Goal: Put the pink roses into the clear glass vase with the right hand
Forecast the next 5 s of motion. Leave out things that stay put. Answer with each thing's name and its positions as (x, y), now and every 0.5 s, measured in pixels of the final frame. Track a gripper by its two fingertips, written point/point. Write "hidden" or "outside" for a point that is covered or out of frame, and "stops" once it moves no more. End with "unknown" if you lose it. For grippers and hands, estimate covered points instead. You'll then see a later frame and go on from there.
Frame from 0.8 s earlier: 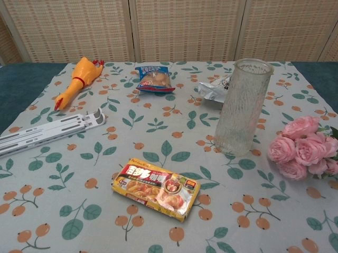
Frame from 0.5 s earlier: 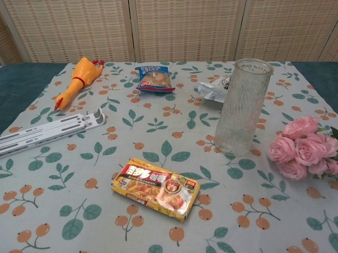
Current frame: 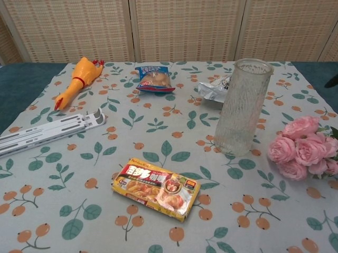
pink rose bouquet: (309, 149) (309, 150) (312, 136) (314, 124) hidden (303, 11) (280, 9) (265, 9) (258, 11) (270, 24) (263, 34)
black robot gripper: (325, 86)/(337, 116) (290, 124)/(322, 168) (299, 117)/(320, 146) (305, 112)/(318, 129) outside outside outside outside outside outside (258, 9)/(261, 19)

